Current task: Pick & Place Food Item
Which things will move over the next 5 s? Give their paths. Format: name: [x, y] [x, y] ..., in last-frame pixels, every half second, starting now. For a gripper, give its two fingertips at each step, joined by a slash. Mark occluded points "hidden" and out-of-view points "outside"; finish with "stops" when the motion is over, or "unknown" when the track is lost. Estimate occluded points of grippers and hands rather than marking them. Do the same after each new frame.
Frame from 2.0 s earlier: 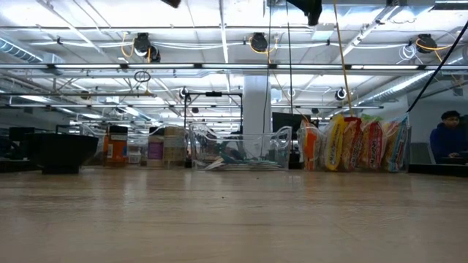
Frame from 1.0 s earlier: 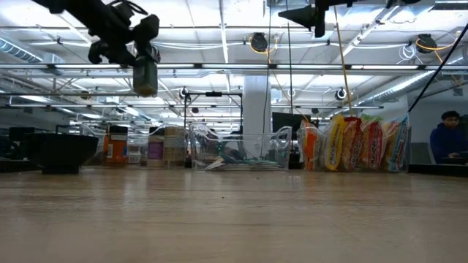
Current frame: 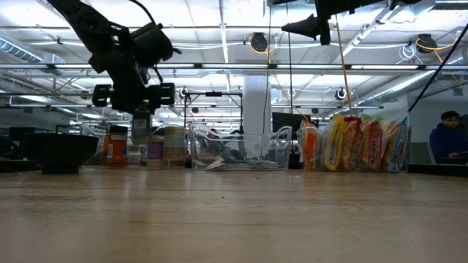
green spice jar: [141, 126] [137, 145] [139, 146] [144, 148] [147, 147] stops
robot's left gripper: [142, 111]/[157, 110] [138, 126]/[154, 126] [136, 129]/[152, 129] [140, 131]/[159, 131] [147, 122]/[166, 124] [149, 95]/[166, 97] [177, 57]/[188, 45] [188, 56]/[197, 40] [202, 50]/[210, 30] stops
robot's right gripper: [273, 2]/[281, 27] [274, 7]/[283, 31] [273, 10]/[282, 34] [272, 12]/[281, 36] [272, 12]/[281, 35] [271, 3]/[278, 28] [321, 3]/[316, 26] [419, 43]/[405, 63] [464, 90]/[452, 98] outside outside

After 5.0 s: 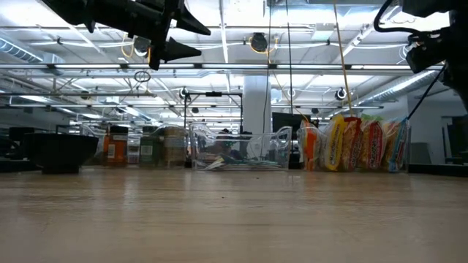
white-labeled spice bottle: hidden [467, 140] [407, 120] [328, 58] [309, 36] [306, 24] [302, 12] hidden hidden hidden hidden
robot's left gripper: [203, 51]/[211, 31] [203, 50]/[212, 30] [208, 44]/[213, 21] outside [296, 7]/outside [298, 23]/outside [302, 10]/outside outside outside outside outside
robot's right gripper: outside outside [432, 95]/[427, 108] [335, 20]/[333, 45] outside/[318, 12] outside outside outside outside outside outside

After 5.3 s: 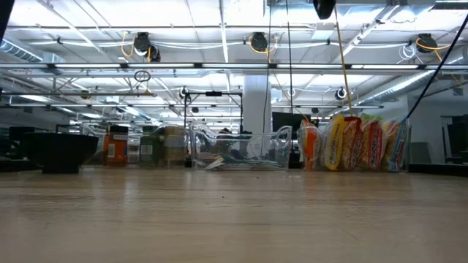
white-labeled spice bottle: hidden [284, 4] [283, 2] [282, 2] [222, 3] [164, 22] [155, 65] [160, 94] [166, 108] [165, 117] [165, 129]
robot's left gripper: outside outside outside outside outside [165, 4]/outside [152, 64]/[165, 58] [156, 88]/[170, 85] [163, 97]/[178, 94] [160, 99]/[175, 97] [162, 119]/[177, 118]
robot's right gripper: outside outside outside outside/[268, 2] outside/[273, 3] outside/[282, 4] outside/[280, 6] outside/[278, 11] outside/[279, 15] outside/[280, 20] outside/[280, 20]

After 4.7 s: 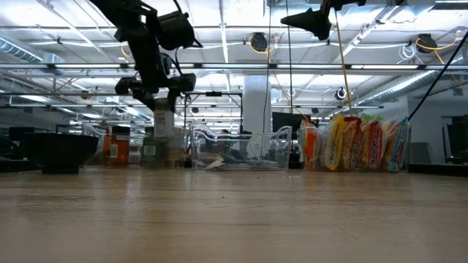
white-labeled spice bottle: [164, 121] [165, 134] [165, 140] [166, 145] stops
robot's left gripper: [161, 109]/[176, 108] [162, 125]/[178, 124] [162, 131]/[177, 131] [160, 133]/[178, 133] [161, 130]/[179, 131] [164, 126]/[181, 126] [164, 112]/[181, 111] [171, 22]/[179, 7] [124, 9]/outside [120, 51]/[125, 35] [121, 67]/[128, 52]
robot's right gripper: outside/[280, 20] outside/[281, 21] outside/[281, 21] outside/[281, 21] outside/[281, 21] outside/[281, 21] outside/[281, 21] outside/[292, 15] outside/[332, 19] [321, 27]/[330, 52] [323, 48]/[331, 69]

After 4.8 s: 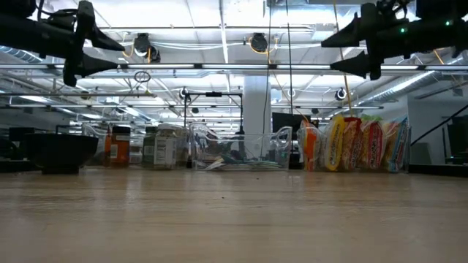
robot's left gripper: [122, 65]/[128, 48] [121, 65]/[128, 52] [121, 73]/[128, 63] [124, 93]/[131, 83] [118, 101]/[127, 93] [123, 101]/[128, 97] [127, 99]/[129, 97] stops
robot's right gripper: [321, 41]/[329, 63] [332, 54]/[341, 75] [340, 59]/[348, 79] [341, 72]/[349, 91] [342, 73]/[352, 90] [342, 74]/[355, 89] [343, 71]/[356, 85] [344, 65]/[355, 85] [342, 62]/[349, 80] [345, 71]/[347, 74] [345, 72]/[346, 73]

